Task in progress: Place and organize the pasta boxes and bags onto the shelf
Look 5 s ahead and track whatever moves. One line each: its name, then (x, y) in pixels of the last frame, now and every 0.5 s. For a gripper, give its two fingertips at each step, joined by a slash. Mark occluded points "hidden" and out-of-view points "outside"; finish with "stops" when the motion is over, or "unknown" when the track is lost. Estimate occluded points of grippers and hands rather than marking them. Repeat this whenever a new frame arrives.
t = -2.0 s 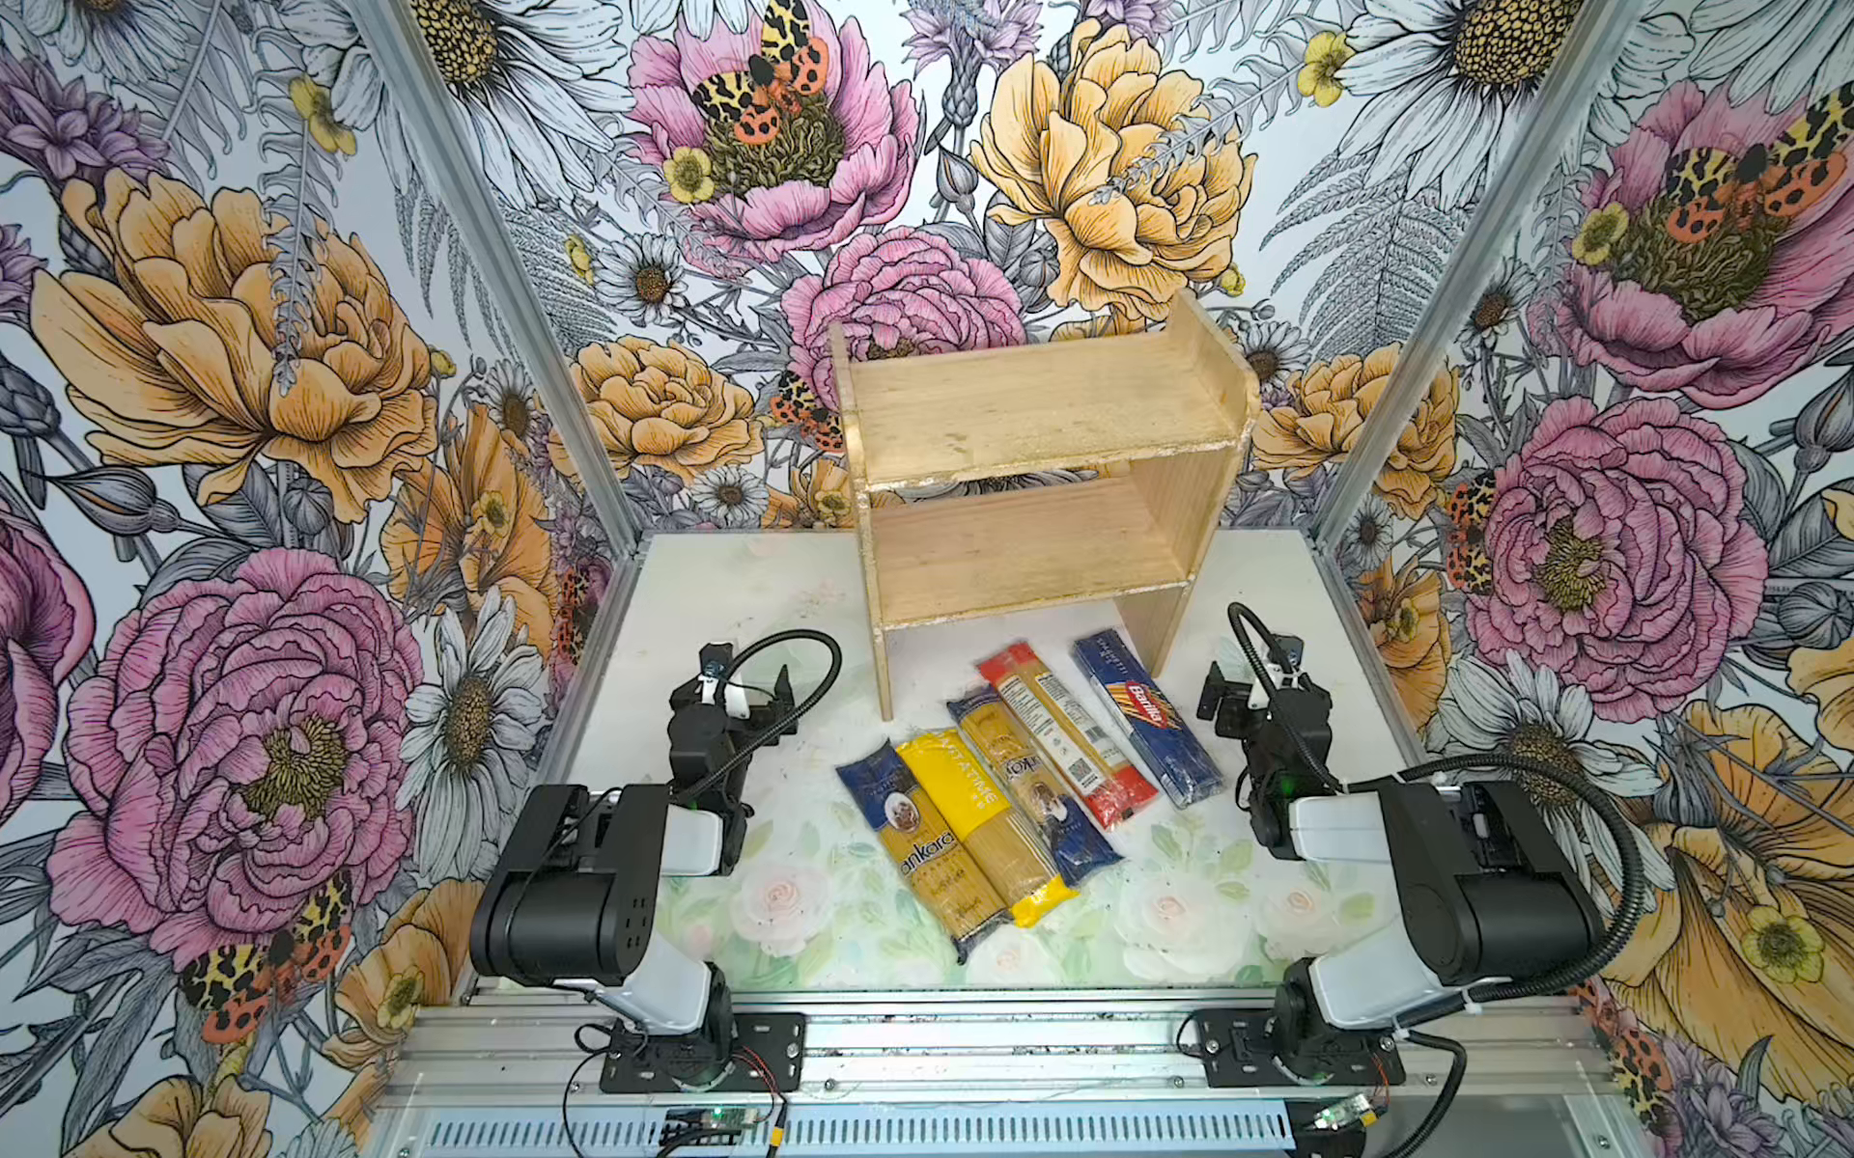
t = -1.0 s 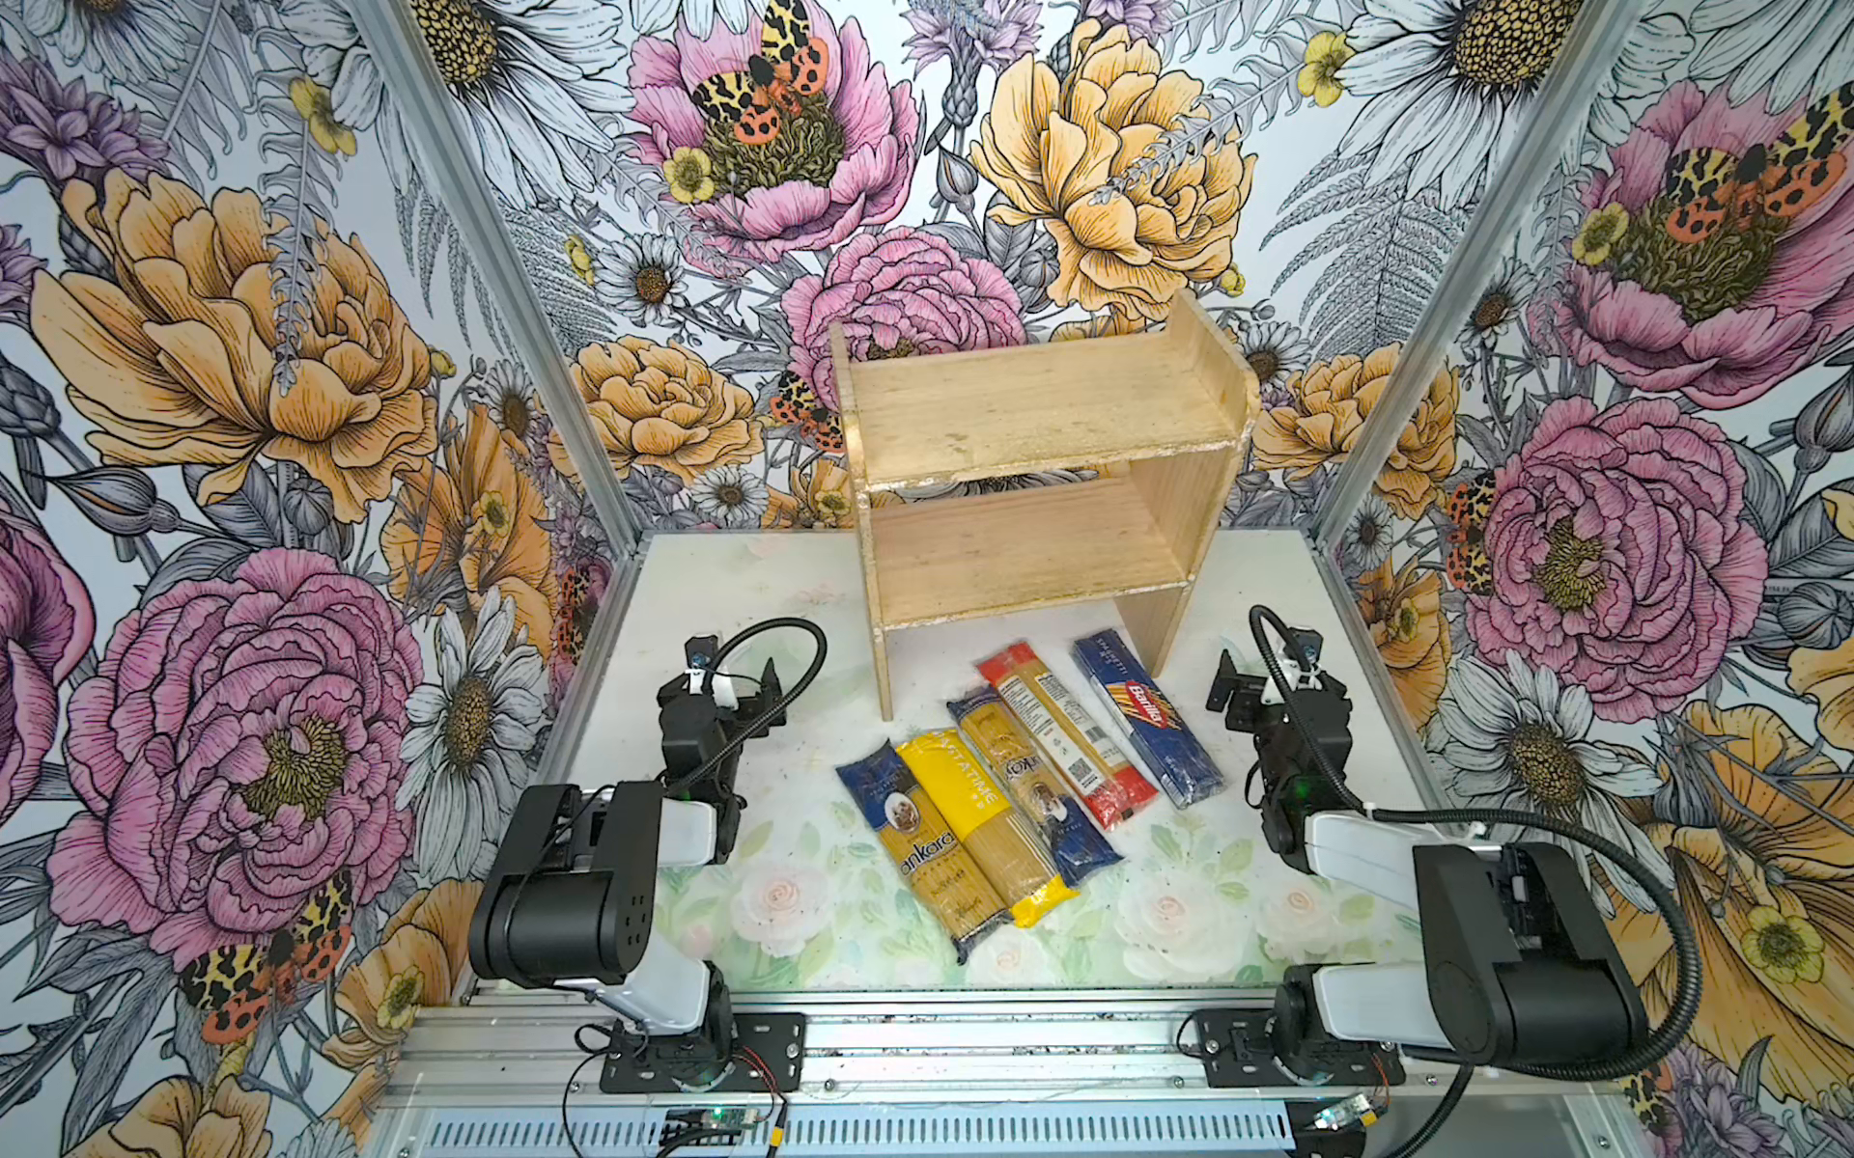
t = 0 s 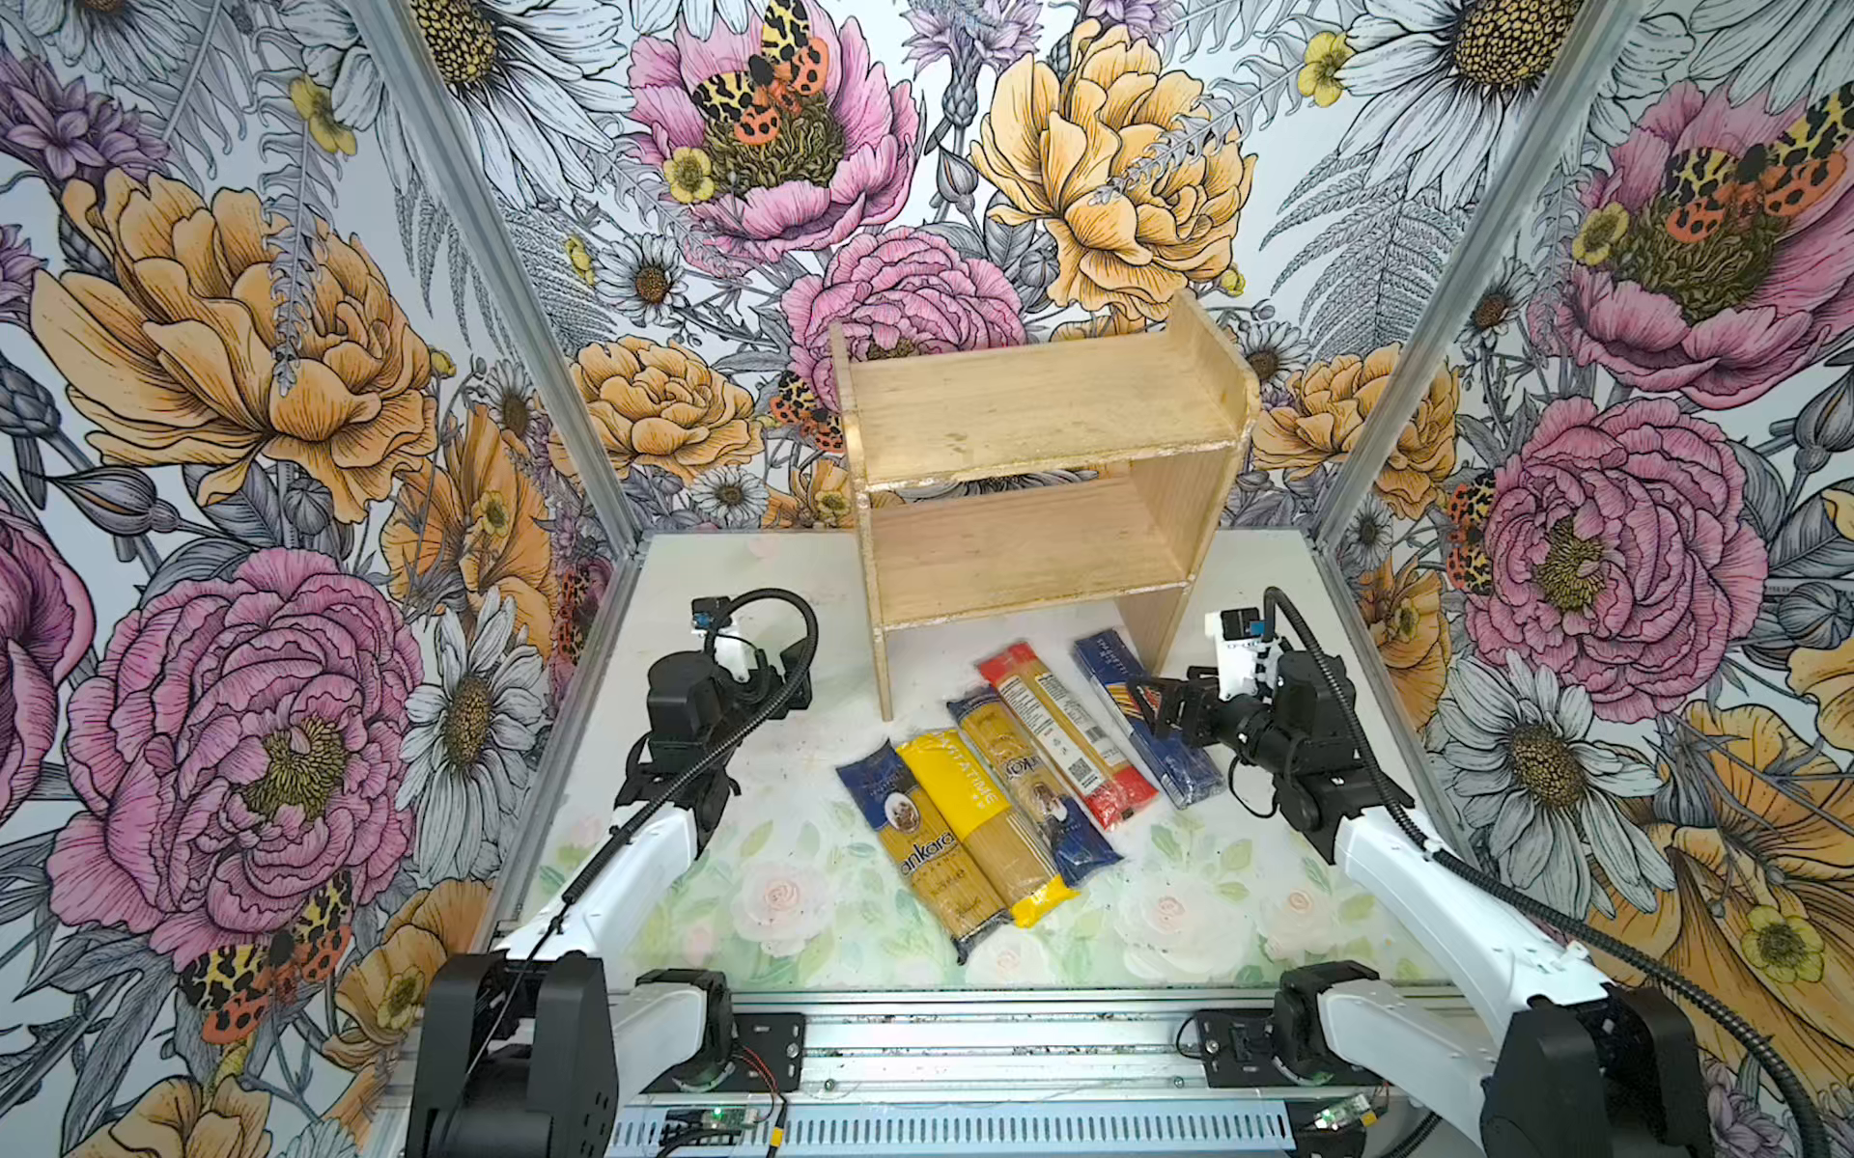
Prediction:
blue and yellow Ankara spaghetti bag: (924, 848) (924, 848) (924, 848) (924, 848) (924, 848) (924, 848) (924, 848) (921, 845) (919, 838) (940, 834) (973, 825)
left gripper: (742, 634)/(808, 640) (793, 668)/(854, 677) (804, 702)/(857, 714) (808, 724)/(857, 738) stops
right gripper: (1133, 689)/(1191, 669) (1046, 750)/(1096, 719) (968, 821)/(1016, 787) (907, 863)/(962, 828) (909, 889)/(967, 855) (918, 906)/(976, 874) (918, 900)/(973, 868) (930, 895)/(965, 874) (930, 885)/(965, 865) (956, 879)/(991, 858) (988, 866)/(1023, 845)

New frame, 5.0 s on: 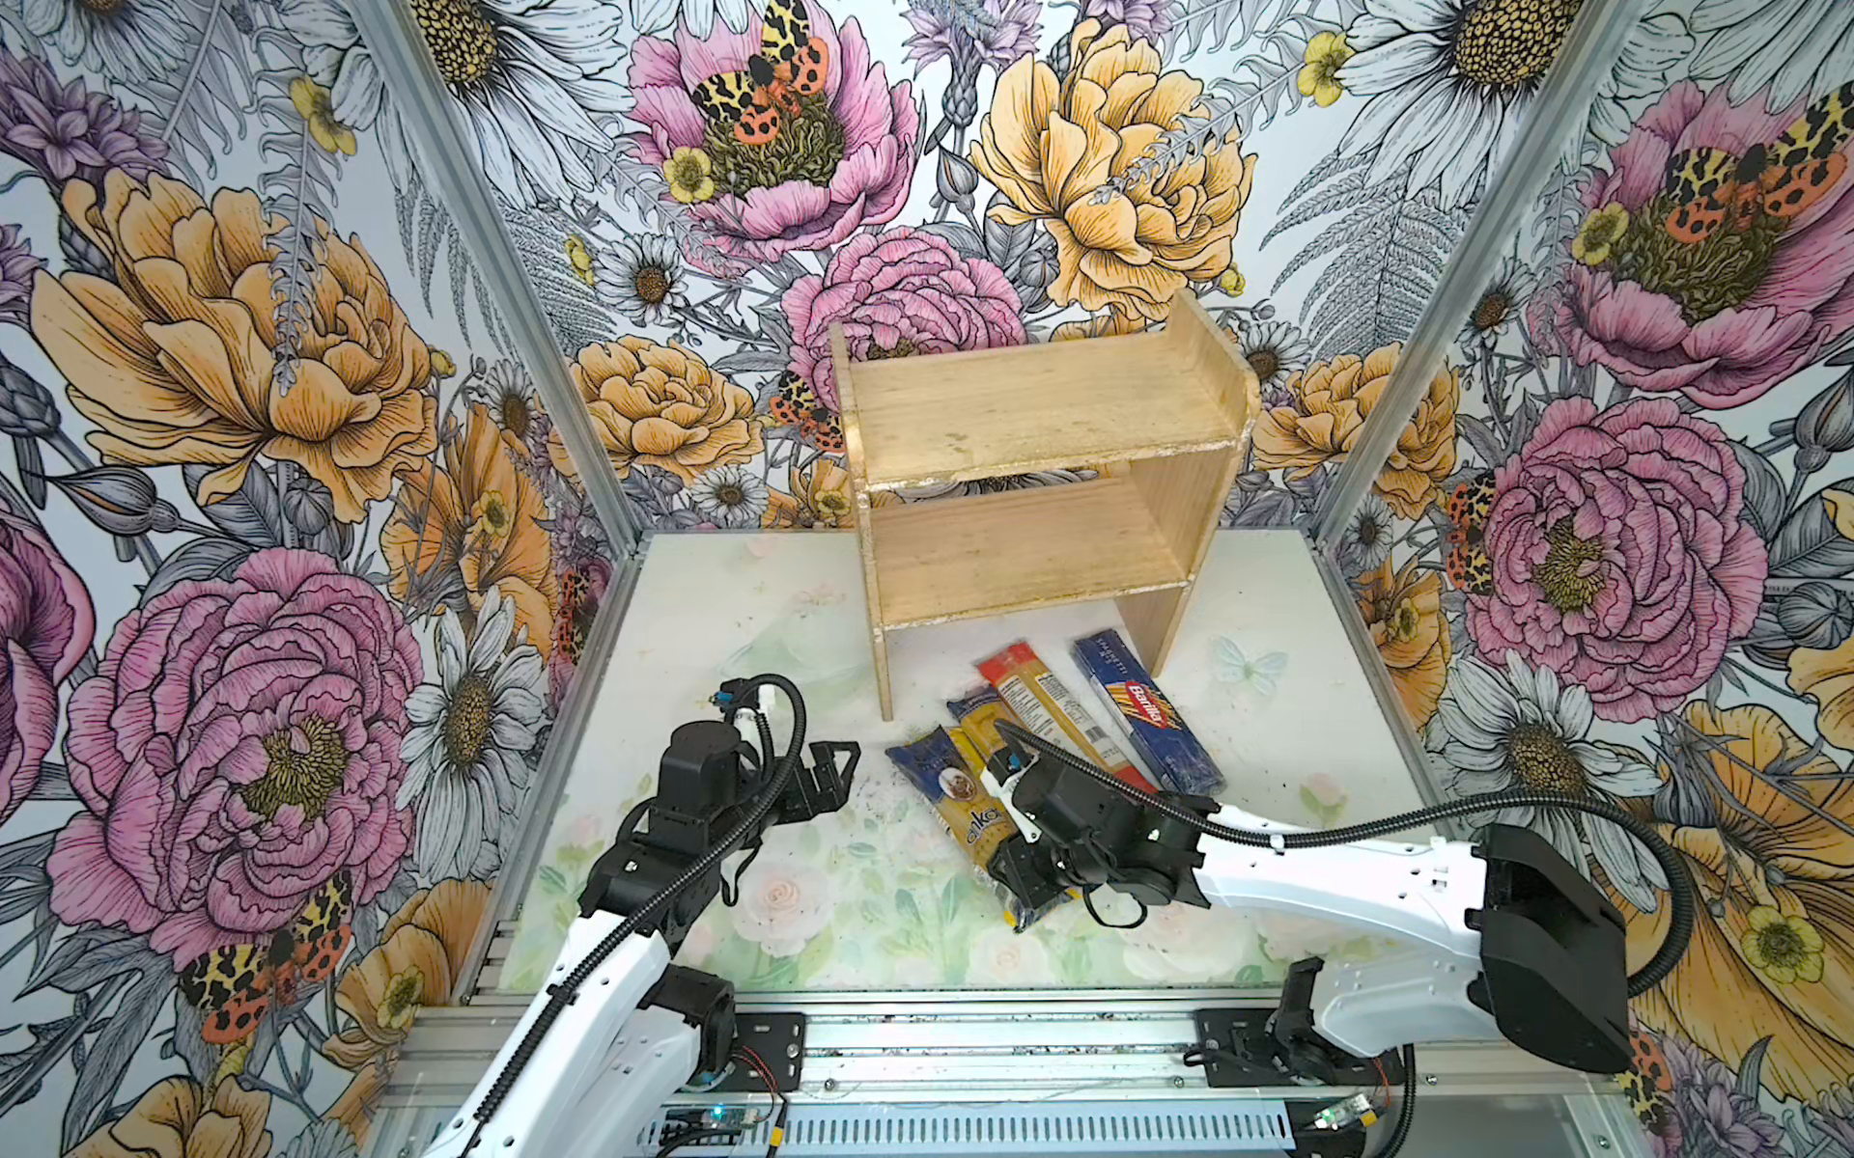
blue and yellow Ankara spaghetti bag: (973, 825) (979, 790) (994, 706) (1012, 645) (1019, 558) (989, 483) (959, 408) (941, 389) (933, 377) stops
right gripper: (988, 866)/(1023, 845) (994, 834)/(1028, 813) (1005, 761)/(1040, 741) (1026, 705)/(1061, 685) (1033, 625)/(1070, 608) (996, 551)/(1033, 539) (959, 478)/(997, 469) (935, 459)/(975, 451) (925, 449)/(965, 440) (917, 447)/(958, 438) (907, 449)/(947, 440)

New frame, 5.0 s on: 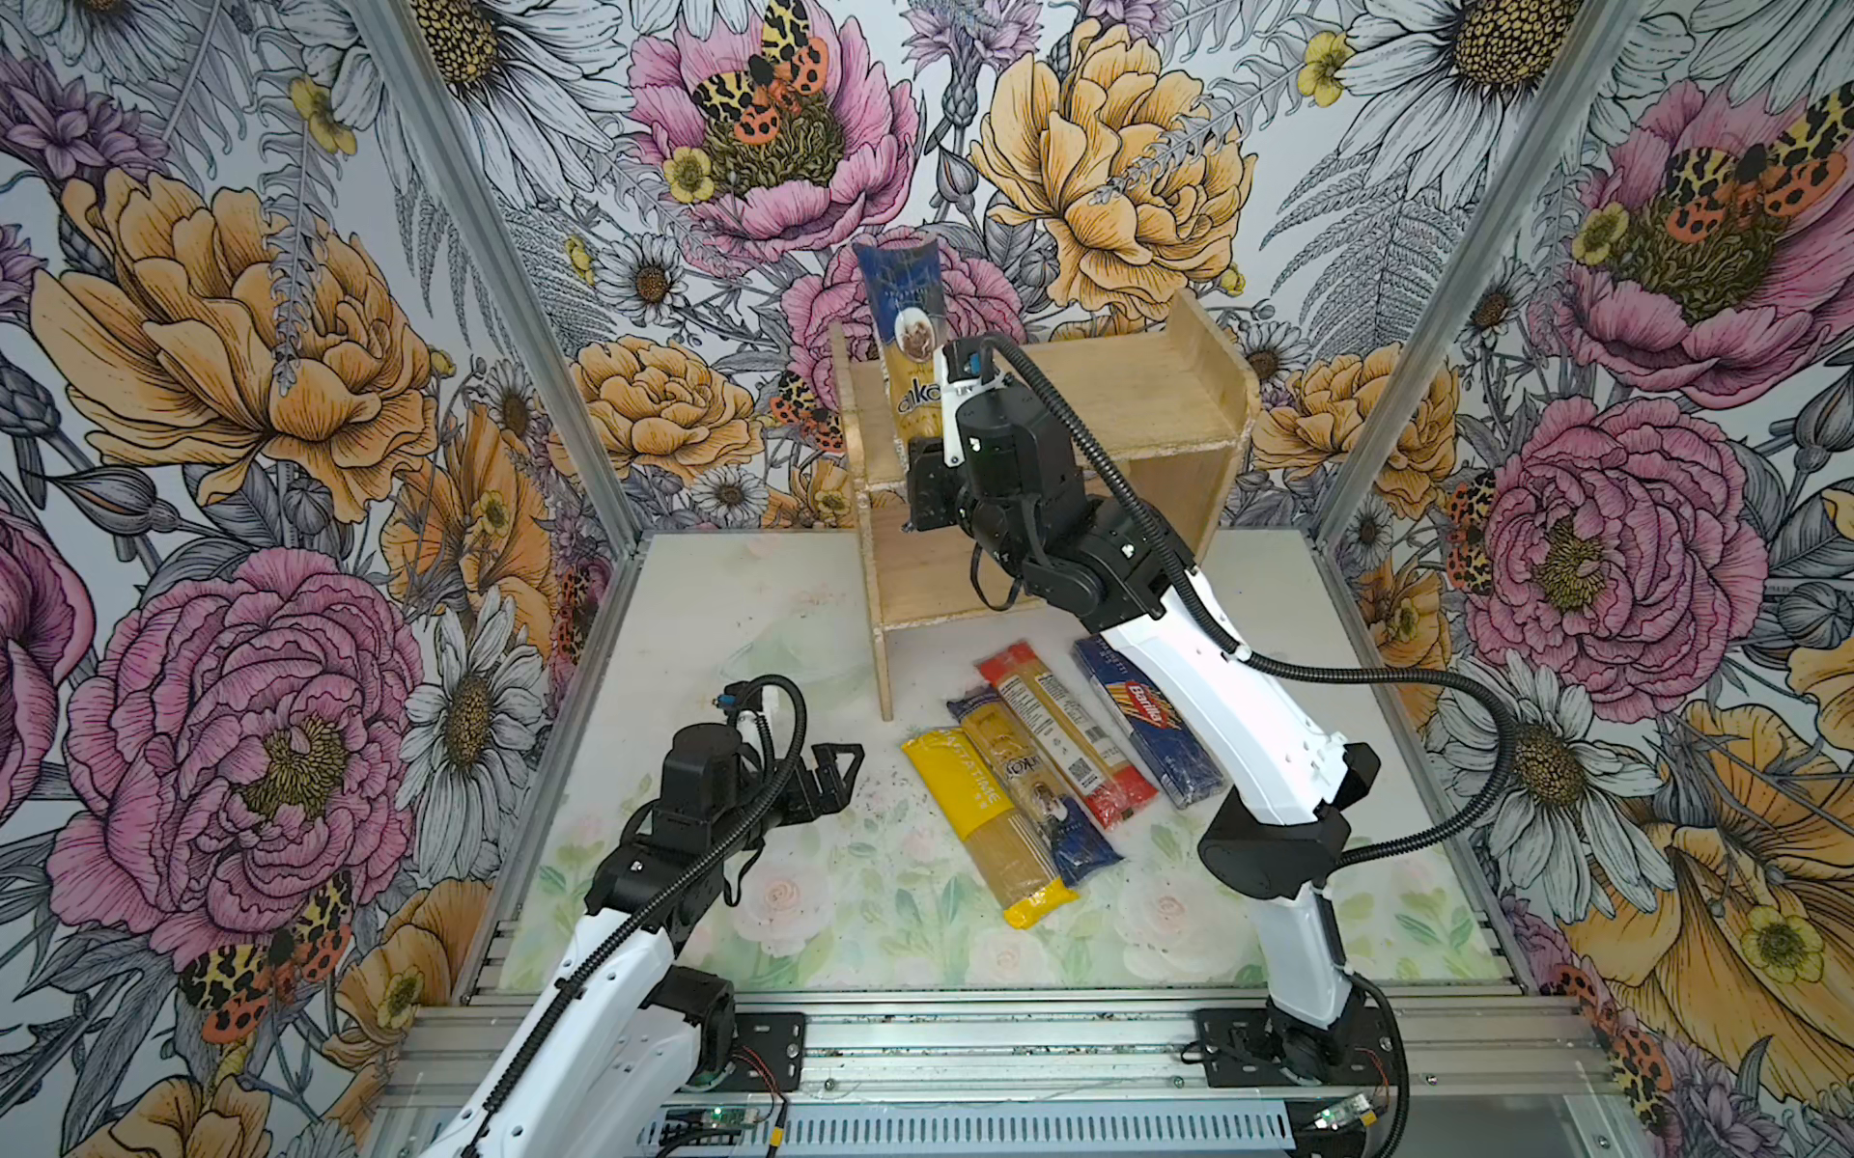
blue and yellow Ankara spaghetti bag: (918, 379) (913, 385) (913, 423) stops
right gripper: (907, 449)/(947, 440) (904, 449)/(944, 440) (907, 405)/(962, 408) (904, 412)/(971, 409) (990, 453)/(1056, 445) (1025, 615)/(1088, 597) (1047, 739)/(1104, 718) (1051, 807)/(1106, 780) (1048, 826)/(1103, 800) (1044, 833)/(1099, 807) (1029, 851)/(1084, 824)

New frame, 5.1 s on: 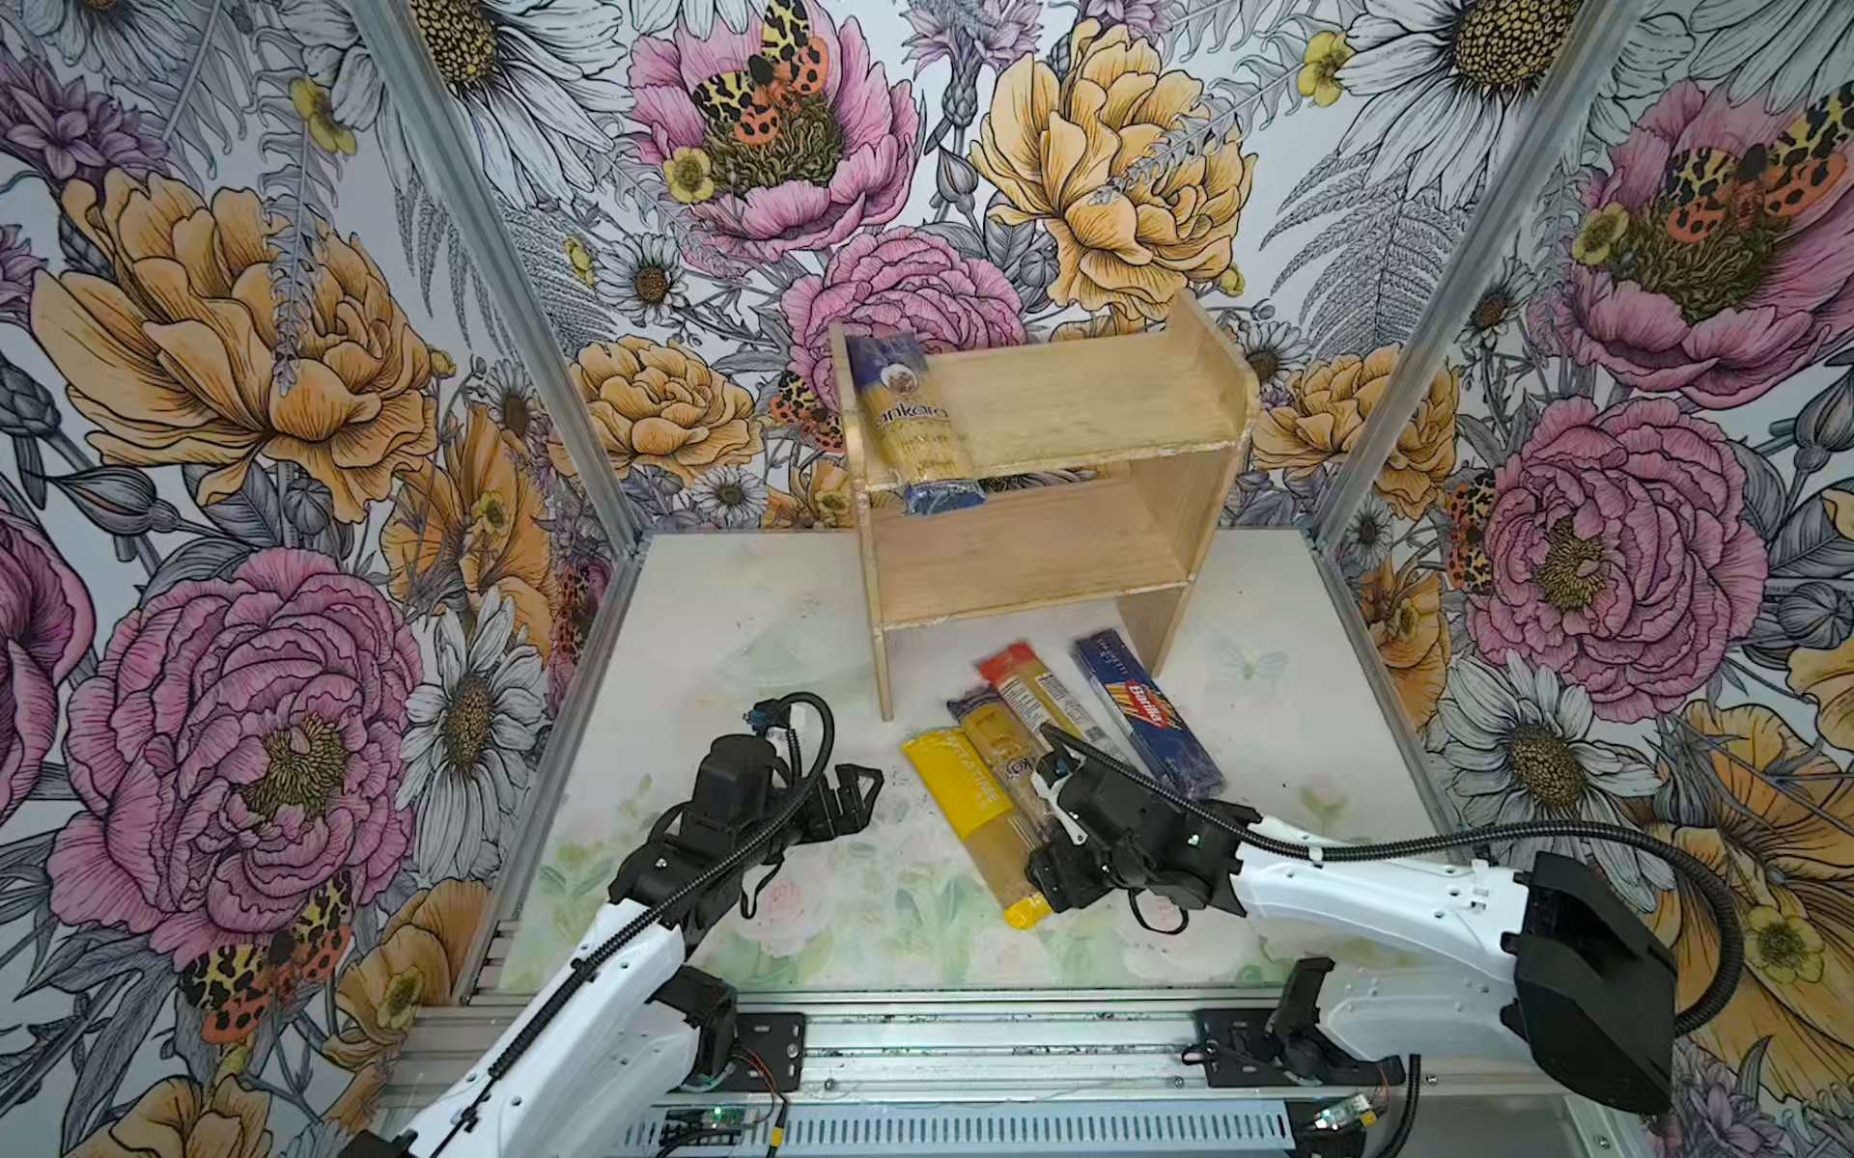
right gripper: (1025, 854)/(1081, 828) (1000, 868)/(1056, 838) (989, 871)/(1041, 841) (982, 866)/(1025, 840) (973, 857)/(1008, 837) (973, 854)/(1008, 834) (982, 854)/(1017, 834) (998, 858)/(1032, 837) (1014, 860)/(1047, 837) (1015, 853)/(1047, 831) (1013, 843)/(1045, 821)

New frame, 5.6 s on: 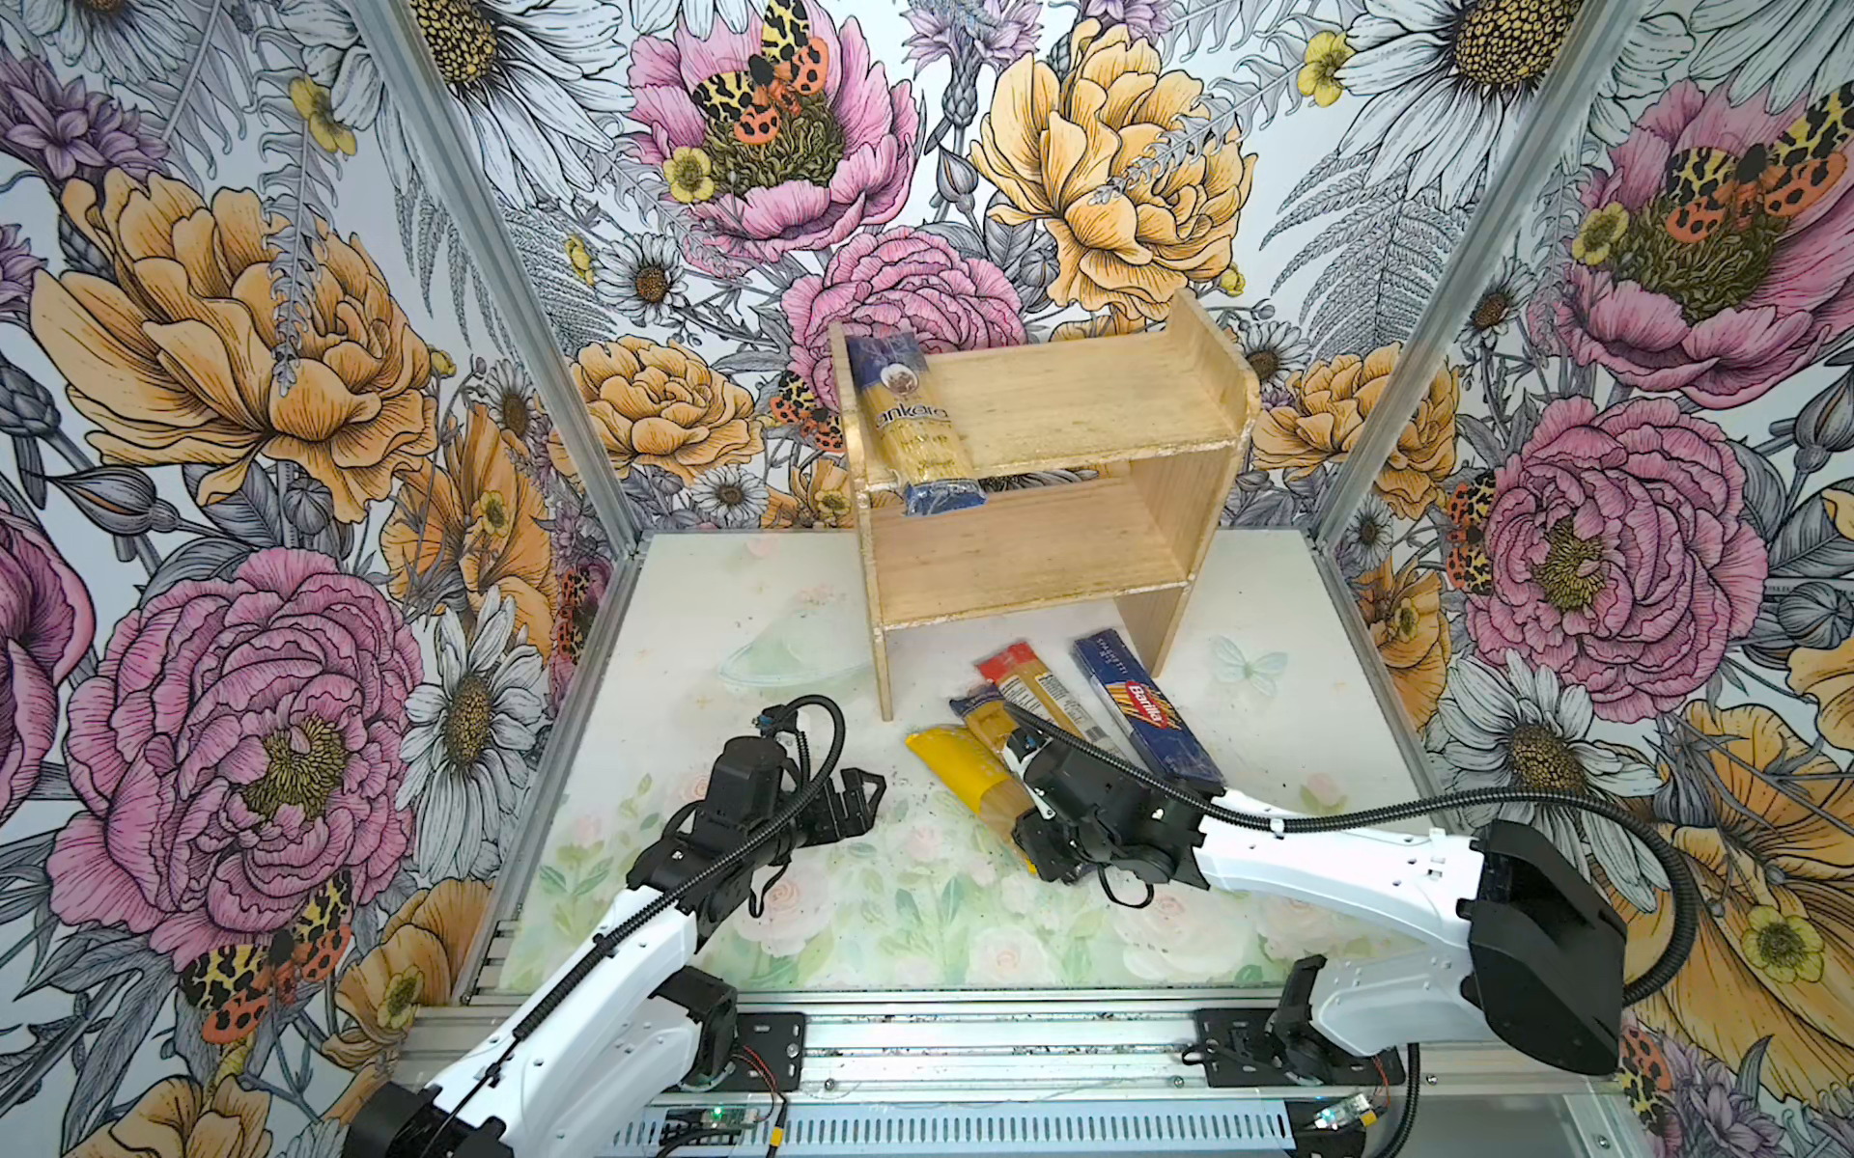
yellow spaghetti bag: (991, 796) (965, 779) (972, 785) (983, 792) (968, 789) (946, 786) (936, 785) (929, 784) stops
right gripper: (1011, 831)/(1043, 811) (981, 816)/(1013, 796) (988, 821)/(1020, 801) (1001, 827)/(1033, 807) (984, 827)/(1016, 807) (961, 831)/(993, 811) (950, 831)/(982, 811) (941, 831)/(973, 813) (934, 831)/(967, 813) stops

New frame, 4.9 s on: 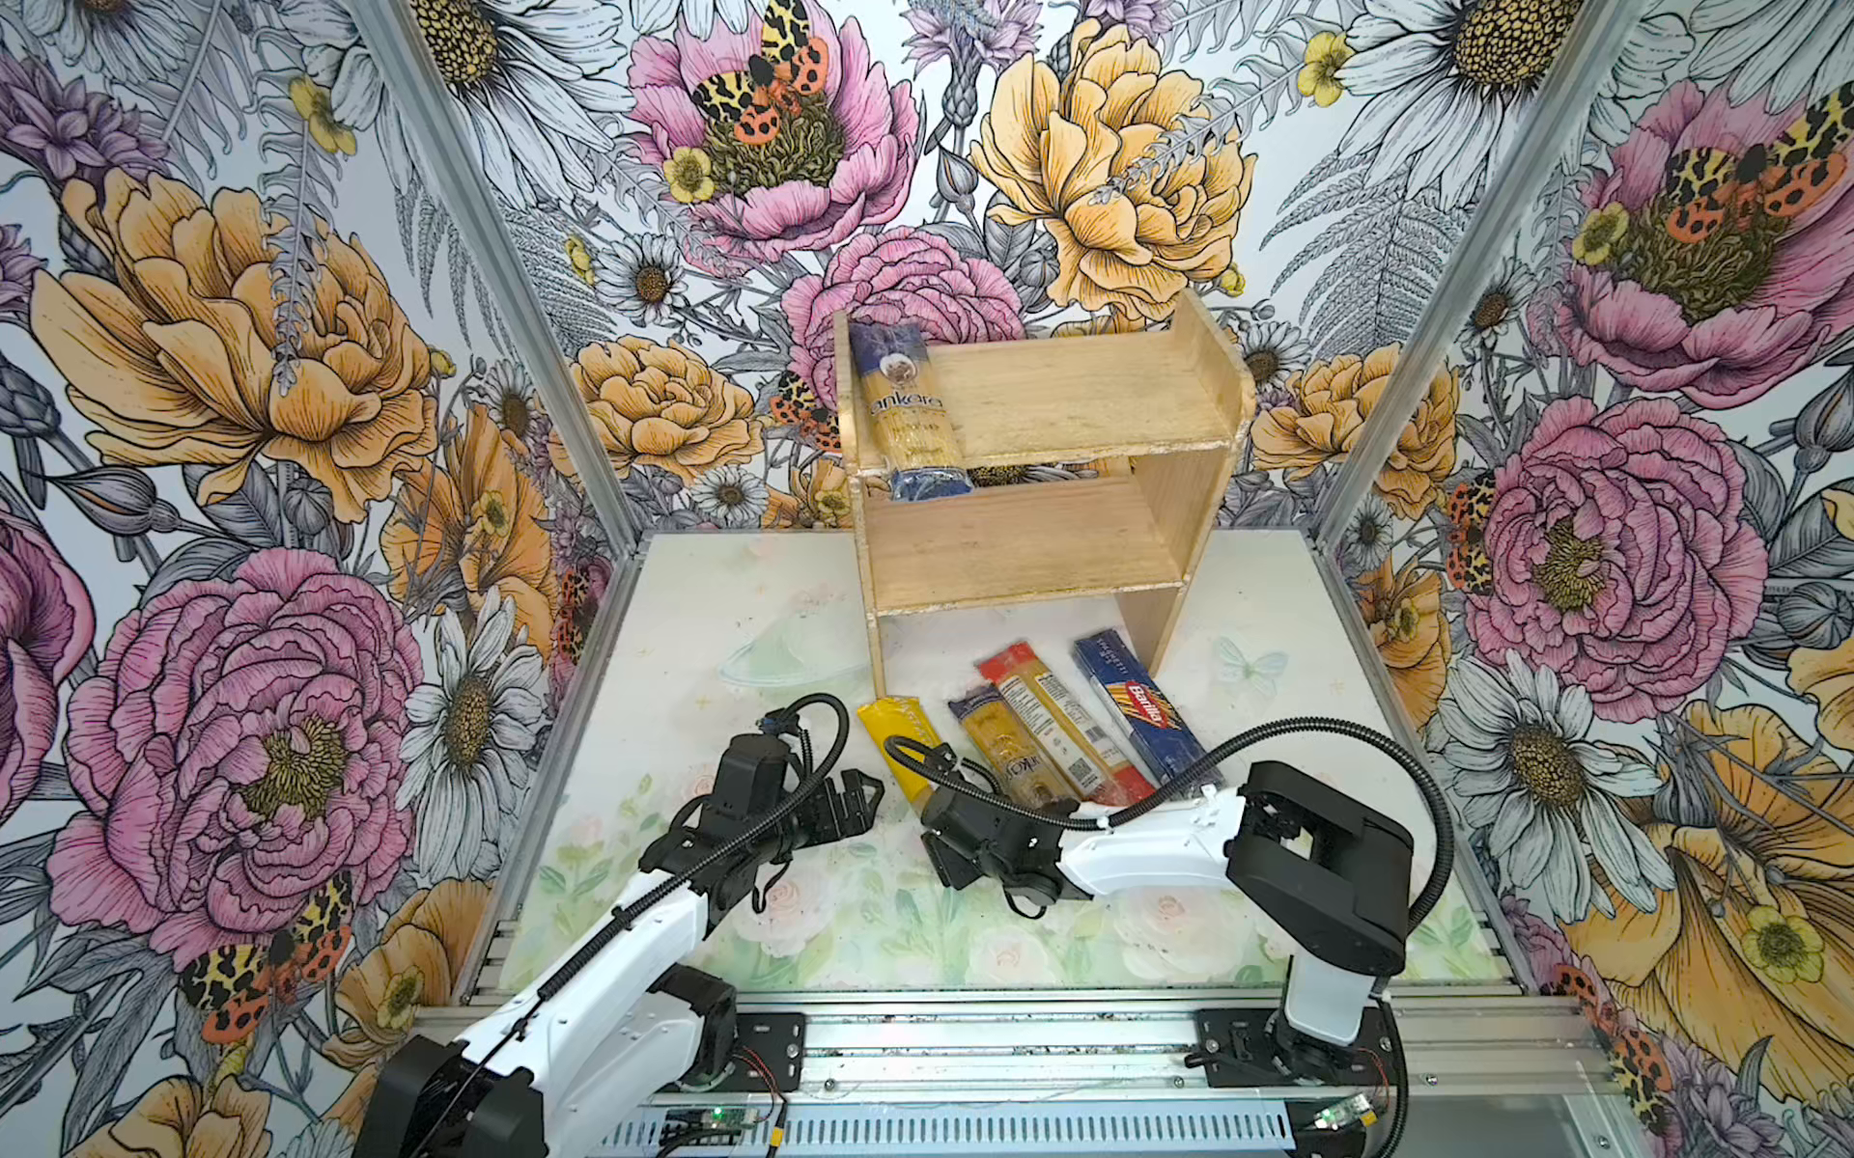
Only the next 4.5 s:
yellow spaghetti bag: (918, 779) (921, 779) (938, 787) (988, 802) (1005, 787) (1020, 750) (1041, 690) (1072, 614) (1076, 521) (1043, 417)
right gripper: (921, 831)/(956, 813) (927, 828)/(962, 811) (953, 831)/(985, 811) (1002, 837)/(1034, 816) (1023, 827)/(1054, 807) (1038, 801)/(1071, 782) (1061, 751)/(1097, 734) (1092, 683)/(1130, 666) (1092, 594)/(1134, 581) (1052, 498)/(1095, 486)

